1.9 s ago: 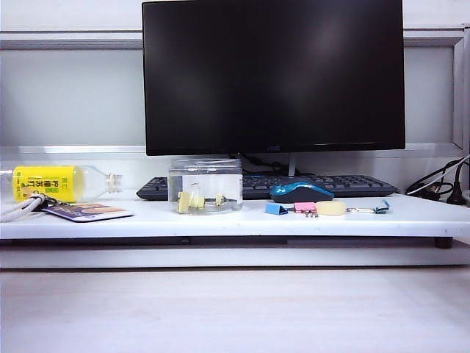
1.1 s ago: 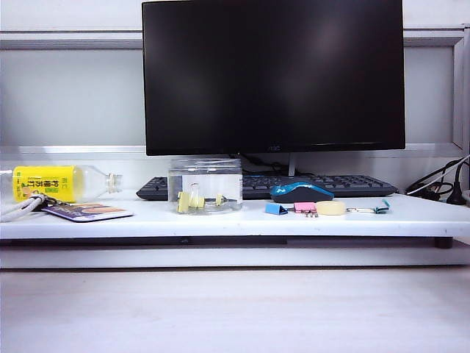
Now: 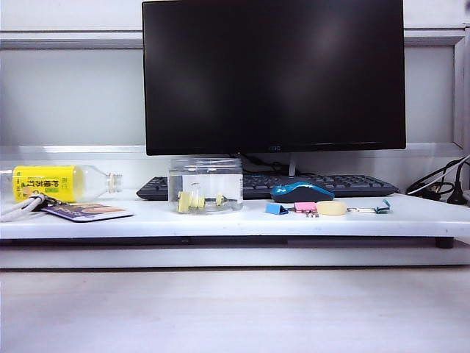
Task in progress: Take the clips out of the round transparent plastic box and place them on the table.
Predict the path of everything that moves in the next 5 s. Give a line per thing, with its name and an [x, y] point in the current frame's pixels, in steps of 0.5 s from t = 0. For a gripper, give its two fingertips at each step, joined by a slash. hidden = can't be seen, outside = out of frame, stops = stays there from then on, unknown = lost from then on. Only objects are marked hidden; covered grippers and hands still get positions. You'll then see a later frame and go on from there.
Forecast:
robot's left gripper: outside outside outside outside outside/[21, 92] [17, 140]/[47, 109] [33, 122]/[61, 91] [34, 121]/[62, 90] [43, 114]/[69, 80] [47, 111]/[70, 76] [48, 110]/[70, 73]
robot's right gripper: outside outside/[431, 15] [305, 27]/[321, 51] [256, 44]/[270, 63] [218, 85]/[231, 102] [200, 113]/[214, 125] [193, 157]/[208, 164] [191, 156]/[205, 161] [193, 142]/[207, 148] [206, 140]/[220, 147] [198, 157]/[213, 163]

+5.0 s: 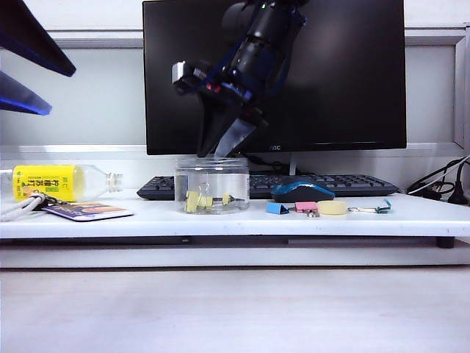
round transparent plastic box: [212, 186] [213, 186] [223, 185] [229, 185] [231, 185] [231, 185] [231, 185] [231, 185] [234, 185] [242, 185] [242, 185]
yellow binder clip: [204, 199] [205, 199] [215, 198] [222, 198] [224, 198] [226, 199] stops
yellow binder clip: [192, 201] [193, 201] [204, 201] [212, 201] [214, 201] [214, 201] [214, 201] [214, 201] [217, 201] [223, 201] [221, 201]
yellow binder clip: [228, 199] [228, 199] [237, 199] [242, 198] [245, 198] [245, 198] [245, 198] [245, 198] [247, 198] [252, 198] [252, 198]
robot's right gripper: [199, 157]/[213, 163] [194, 176]/[208, 180] [197, 181]/[212, 184] [210, 186]/[222, 186] [213, 185]/[221, 185] [200, 152]/[212, 155] [213, 157]/[227, 162] [219, 153]/[232, 161] [218, 173]/[231, 180] [222, 180]/[232, 185] [228, 183]/[229, 184]

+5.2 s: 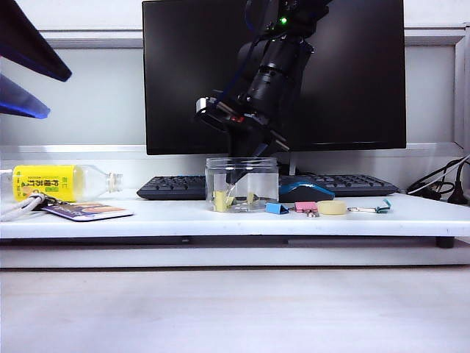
yellow binder clip: [228, 199] [226, 199] [225, 199] [225, 199] [225, 199] [225, 199] [225, 199] [226, 199] [227, 199] [224, 197] [232, 174]
robot's right gripper: [228, 183]/[229, 183] [222, 180]/[228, 183] [223, 181]/[230, 184] [227, 183]/[227, 183] [219, 176]/[229, 182] [223, 177]/[233, 183] [220, 176]/[230, 182] [221, 178]/[231, 183] [224, 187]/[228, 190] [223, 188]/[224, 188] [220, 146]/[221, 146]

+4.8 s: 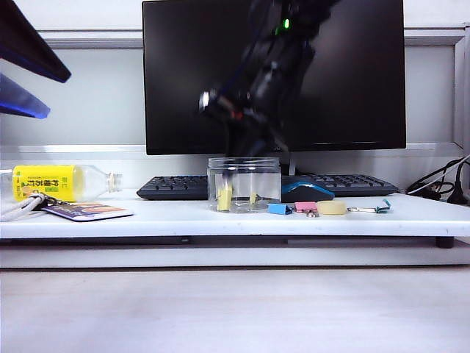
yellow binder clip: [226, 191] [239, 150] [257, 112] [279, 75] [304, 63] [309, 79] [303, 128] [303, 149] [304, 164] [308, 184] [310, 198]
robot's left gripper: [47, 112]/[66, 77] [47, 111]/[65, 78] [47, 111]/[65, 78] [47, 111]/[65, 78] [47, 111]/[65, 78] [44, 116]/[62, 82] [43, 117]/[61, 83] [40, 121]/[59, 87] stops
robot's right gripper: [224, 176]/[224, 176] [231, 134]/[232, 135] [254, 98]/[254, 99] [278, 60]/[279, 60] [301, 42]/[302, 42] [306, 65]/[307, 65] [301, 115]/[301, 115] [295, 142]/[296, 143] [301, 150]/[302, 151] [301, 165]/[302, 165] [301, 152]/[311, 157]

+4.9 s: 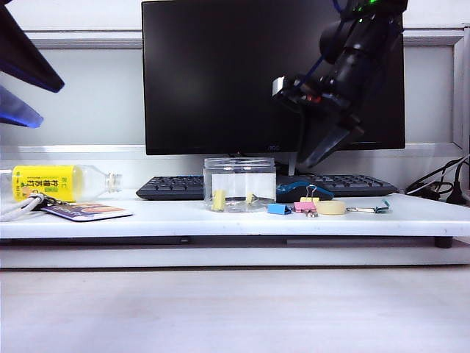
round transparent plastic box: [239, 185] [239, 185] [239, 185] [239, 185] [239, 185] [239, 185] [239, 185] [239, 185] [230, 186] [227, 186] [224, 186]
yellow binder clip: [218, 200] [218, 200] [218, 200] [218, 200] [218, 200] [218, 200] [218, 200] [218, 200] [205, 201] [203, 201] [200, 201]
yellow binder clip: [250, 199] [250, 199] [250, 199] [250, 199] [250, 199] [250, 199] [250, 199] [250, 199] [243, 199] [240, 200] [237, 200]
robot's left gripper: [40, 121]/[59, 87] [40, 121]/[59, 87] [42, 118]/[60, 85] [60, 92]/[79, 56] [147, 86]/[173, 53] [220, 76]/[248, 70] [233, 139]/[259, 141] [227, 144]/[245, 143] [244, 169]/[254, 174] [242, 157]/[251, 157] [243, 181]/[251, 182]
robot's right gripper: [298, 164]/[307, 168] [339, 23]/[348, 29] outside outside outside outside outside outside outside outside outside

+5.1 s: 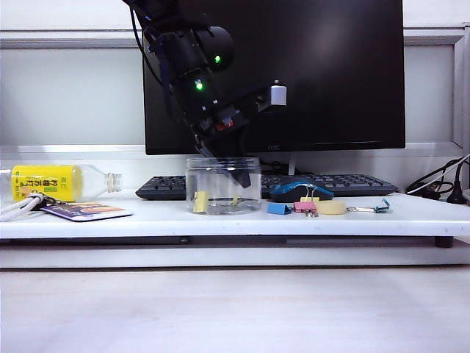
round transparent plastic box: [223, 186] [213, 186] [206, 186] [201, 187] stops
yellow binder clip: [200, 201] [191, 202] [185, 202] [179, 202] stops
yellow binder clip: [236, 200] [225, 200] [219, 200] [216, 201] [217, 202] [220, 201] [217, 200] [216, 201] [216, 202] [213, 198] [211, 190]
robot's left gripper: [243, 184]/[250, 187] [223, 185]/[232, 189] [218, 180]/[224, 182] [219, 193]/[226, 194] [224, 198]/[227, 198] [219, 196]/[227, 198] [217, 196]/[226, 199] [214, 196]/[225, 199] [216, 199]/[221, 201] [213, 201]/[213, 201] [210, 167]/[211, 168]

